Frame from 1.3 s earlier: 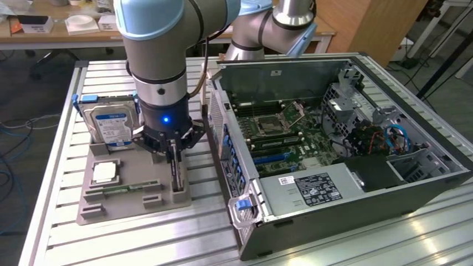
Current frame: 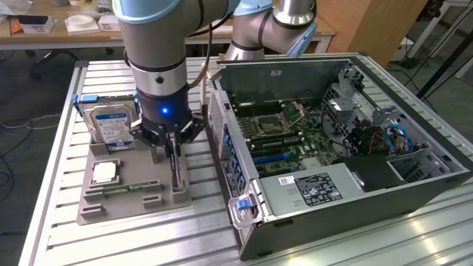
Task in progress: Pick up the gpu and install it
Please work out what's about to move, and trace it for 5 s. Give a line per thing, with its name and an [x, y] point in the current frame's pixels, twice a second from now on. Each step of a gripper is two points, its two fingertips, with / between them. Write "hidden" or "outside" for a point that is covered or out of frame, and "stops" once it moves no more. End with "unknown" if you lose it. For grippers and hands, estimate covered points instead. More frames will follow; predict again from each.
graphics card with black cooler: [174, 153] [173, 148] [172, 143] [171, 138] [170, 132] [169, 124] [168, 115] [167, 106] [167, 100] [167, 99] [166, 95]
gripper: [177, 154]/[169, 155] [177, 150]/[169, 151] [177, 146]/[168, 147] [176, 141]/[168, 142] [175, 134]/[166, 135] [175, 126]/[165, 126] [174, 116]/[164, 117] [173, 107]/[163, 107] [172, 100]/[162, 101] stops

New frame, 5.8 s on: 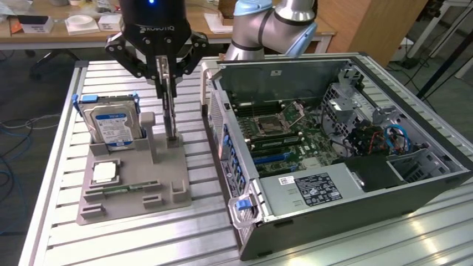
graphics card with black cooler: [166, 94] [170, 93] [173, 93] [175, 93] [178, 92] [181, 92] [183, 92] [184, 92] [185, 92] [191, 92] [198, 92]
gripper: [172, 95]/[161, 96] [175, 95]/[165, 96] [178, 95]/[168, 96] [179, 95]/[169, 95] [183, 94]/[173, 95] [185, 94]/[175, 95] [187, 94]/[176, 95] [187, 94]/[177, 95] [188, 94]/[178, 95] [194, 94]/[184, 94] [201, 93]/[191, 94]

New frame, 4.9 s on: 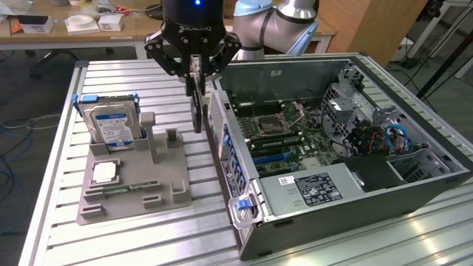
graphics card with black cooler: [197, 92] [205, 91] [213, 91] [223, 90] [232, 90] [241, 89] [251, 89] [259, 88] [267, 88] [274, 87] [281, 87]
gripper: [200, 93]/[190, 94] [207, 93]/[198, 93] [216, 92]/[206, 92] [223, 91]/[213, 92] [233, 90]/[223, 91] [243, 90]/[234, 90] [254, 89]/[245, 89] [262, 88]/[254, 88] [270, 87]/[262, 88] [278, 86]/[270, 87] [286, 86]/[278, 86]

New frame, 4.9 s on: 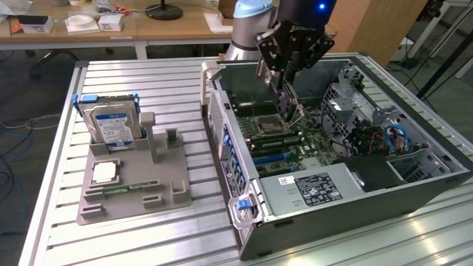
graphics card with black cooler: [280, 87] [287, 87] [292, 86] [296, 86] [296, 86] [296, 86] [298, 86] [304, 85] [309, 84] [314, 84] [317, 83]
gripper: [285, 86]/[277, 86] [292, 85]/[285, 86] [300, 84]/[292, 85] [302, 84]/[294, 85] [302, 84]/[294, 85] [302, 84]/[294, 85] [305, 84]/[297, 85] [312, 83]/[304, 84] [318, 83]/[311, 83] [323, 82]/[316, 83] [327, 82]/[320, 83]

